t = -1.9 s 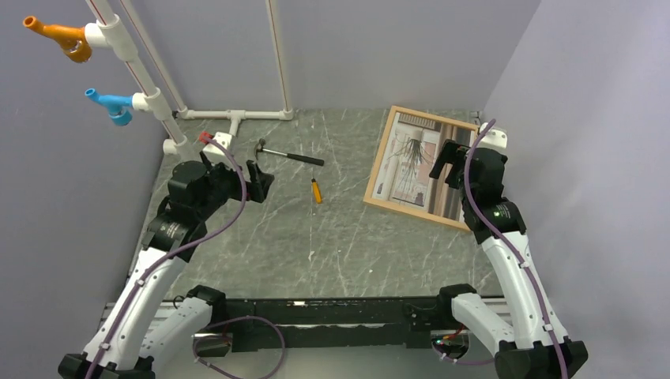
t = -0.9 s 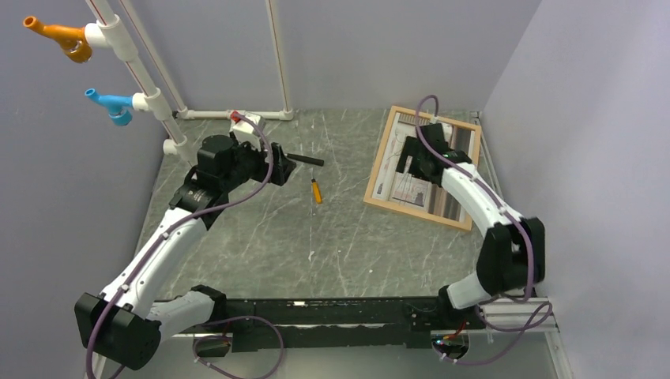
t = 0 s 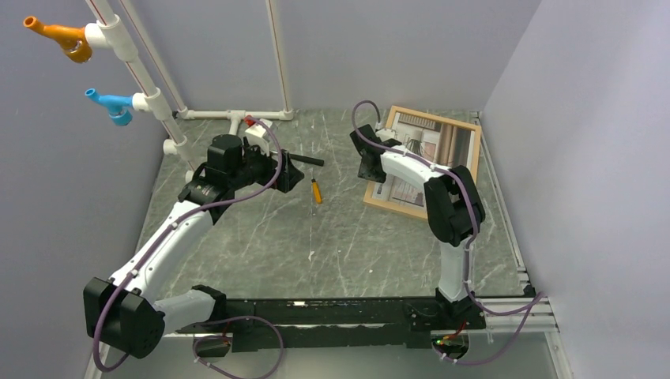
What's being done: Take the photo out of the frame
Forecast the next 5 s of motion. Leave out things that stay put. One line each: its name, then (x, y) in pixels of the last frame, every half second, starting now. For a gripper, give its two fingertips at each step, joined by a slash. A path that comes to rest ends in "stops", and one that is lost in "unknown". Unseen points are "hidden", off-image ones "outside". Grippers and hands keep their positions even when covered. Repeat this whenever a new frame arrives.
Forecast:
wooden picture frame: (427, 165) (427, 165) (426, 169) (425, 172) (422, 176) (417, 182) (413, 186) (404, 194) (394, 197) (388, 196) (385, 195)
robot's left gripper: (279, 164)/(303, 174) (280, 165)/(304, 175) (282, 166)/(305, 176) (292, 176)/(313, 179) (329, 201)/(345, 193) (357, 197)/(371, 187) (370, 198)/(375, 195) (364, 199)/(367, 197) (349, 198)/(353, 196) (344, 197)/(349, 194) (342, 195)/(347, 193)
robot's right gripper: (368, 178)/(377, 180) (367, 182)/(375, 184) (372, 185)/(373, 185) (372, 196)/(374, 196) (374, 205)/(376, 205) (375, 216)/(376, 216) (373, 224)/(375, 224) (363, 221)/(389, 215) (346, 236)/(375, 222) (335, 245)/(364, 230) (344, 242)/(360, 234)

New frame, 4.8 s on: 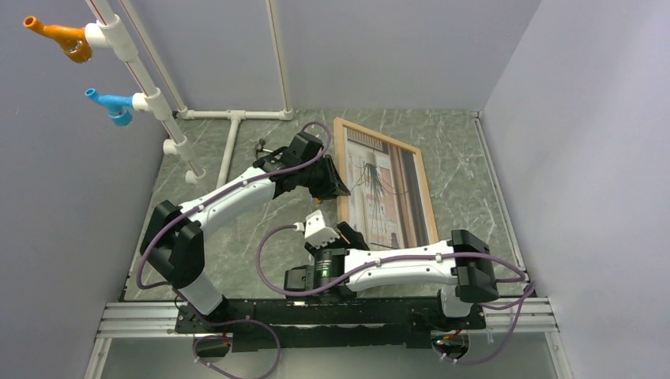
wooden picture frame: (386, 196) (383, 194) (378, 180) (372, 167) (374, 157) (388, 155) (402, 153) (405, 160) (405, 165) (406, 167) (407, 174)
robot's left gripper: (342, 195)/(347, 192) (343, 193)/(348, 190) (331, 186)/(345, 178) (272, 162)/(295, 155) (255, 190)/(279, 187) (255, 196)/(279, 194) (256, 198)/(280, 197) (256, 199)/(279, 199) (255, 202)/(279, 202) stops
robot's right gripper: (342, 242)/(361, 232) (349, 237)/(357, 233) (352, 227)/(360, 224) (369, 199)/(377, 196) (353, 180)/(363, 178) (399, 160)/(406, 162) (434, 182)/(439, 186) (440, 202)/(443, 206) (442, 213)/(445, 220) (444, 217)/(447, 225) (445, 238)/(455, 260)

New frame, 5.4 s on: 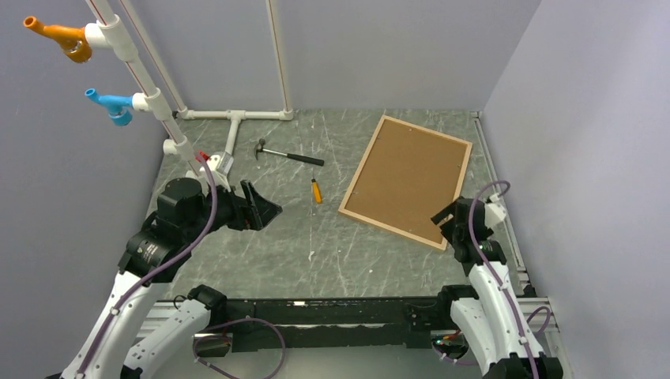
orange-handled screwdriver: (315, 187) (315, 187) (315, 187) (315, 187) (318, 191) (322, 195) (326, 199) (333, 211) (336, 219) (342, 221) (341, 222)
robot's left gripper: (258, 204)/(281, 206) (266, 185)/(292, 190) (272, 154)/(300, 160) (262, 162)/(290, 169) (257, 162)/(286, 167) (253, 165)/(282, 170) (267, 168)/(293, 175) (277, 166)/(304, 173) (276, 195)/(302, 196) (318, 207)/(336, 196) (337, 202)/(338, 200)
robot's right gripper: (440, 216)/(457, 236) (383, 209)/(410, 213) (334, 196)/(356, 194) (316, 195)/(330, 193) (309, 194)/(319, 192) (316, 197)/(317, 197) (327, 201)/(328, 200) (337, 215)/(338, 215) (341, 224)/(342, 224) (348, 226)/(348, 226) (346, 228)/(347, 227)

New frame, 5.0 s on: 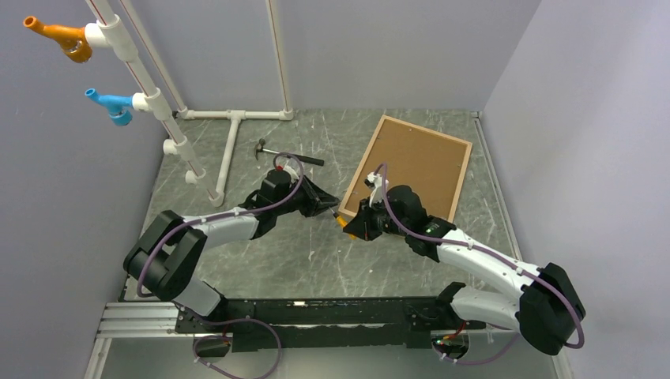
orange-handled screwdriver: (341, 222) (336, 222) (334, 216) (331, 211) (332, 211) (342, 208) (349, 211) (337, 224) (330, 218) (324, 202) (326, 202)
robot's left gripper: (337, 202)/(339, 200) (334, 204)/(334, 204) (331, 207)/(331, 207) (328, 204)/(328, 204) (328, 204)/(328, 204) (328, 222)/(329, 196) (300, 196)/(321, 193) (315, 222)/(325, 245) (323, 237)/(323, 237) (316, 222)/(317, 223) (317, 223)/(318, 223)
robot's right gripper: (346, 228)/(347, 227) (336, 222)/(358, 214) (328, 217)/(346, 211) (328, 216)/(344, 212) (327, 215)/(334, 213) (335, 212)/(338, 210) (343, 219)/(346, 218) (333, 233)/(334, 232) (327, 231)/(331, 227) (321, 214)/(335, 219) (318, 200)/(330, 206)

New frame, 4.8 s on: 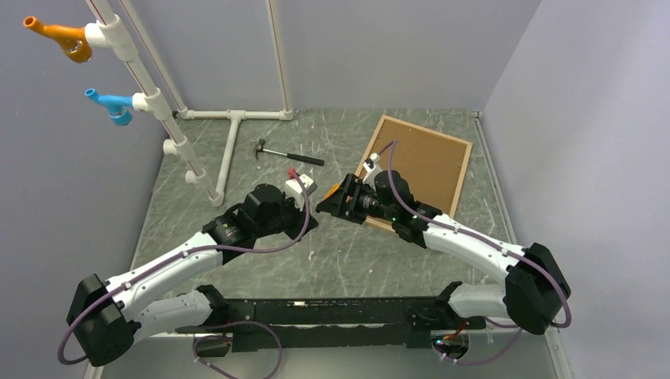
orange-handled screwdriver: (326, 200) (327, 204) (348, 192) (364, 180) (372, 171) (367, 169) (365, 171) (364, 174) (372, 175) (388, 176) (403, 177)
robot's left gripper: (317, 222)/(318, 222) (318, 225)/(318, 225) (309, 217)/(328, 224) (323, 229)/(338, 227) (334, 235)/(347, 229) (339, 227)/(351, 222) (339, 220)/(347, 216) (343, 216)/(349, 212) (342, 216)/(349, 212) (333, 219)/(347, 213) (354, 221)/(370, 209)
robot's right gripper: (318, 206)/(331, 211) (316, 200)/(321, 203) (340, 186)/(343, 187) (366, 165)/(369, 166) (365, 169)/(367, 169) (360, 165)/(363, 165) (358, 166)/(361, 167) (356, 172)/(358, 172) (358, 175)/(361, 176) (375, 164)/(378, 164) (402, 169)/(406, 169)

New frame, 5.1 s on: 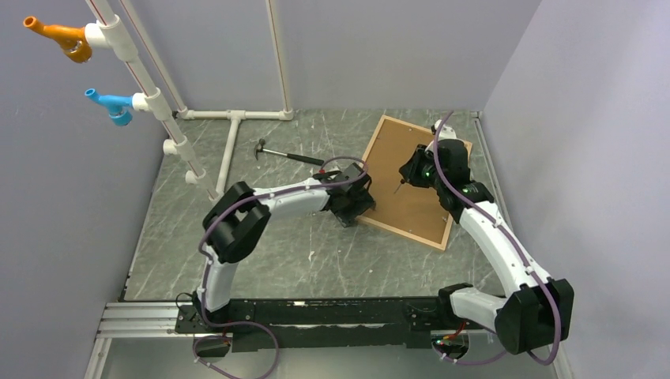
wooden picture frame: (407, 179) (408, 180) (417, 195) (396, 215) (388, 225) (390, 244) stops
orange-handled screwdriver: (406, 177) (410, 181) (402, 189) (399, 196) (365, 228) (351, 229) (344, 230) (337, 232) (333, 233) (339, 233) (344, 233)
robot's left gripper: (356, 222)/(373, 209) (357, 228)/(366, 216) (352, 216)/(353, 215) (325, 218)/(326, 217) (316, 210)/(317, 210) (322, 213)/(323, 213) stops
robot's right gripper: (403, 169)/(407, 170) (406, 172)/(410, 173) (397, 180)/(401, 180) (393, 188)/(396, 188) (357, 223)/(361, 222) (343, 224)/(346, 224) (331, 225)/(333, 225) (323, 227)/(325, 226) (321, 231)/(323, 230) (318, 238)/(320, 237) (331, 241)/(333, 240)

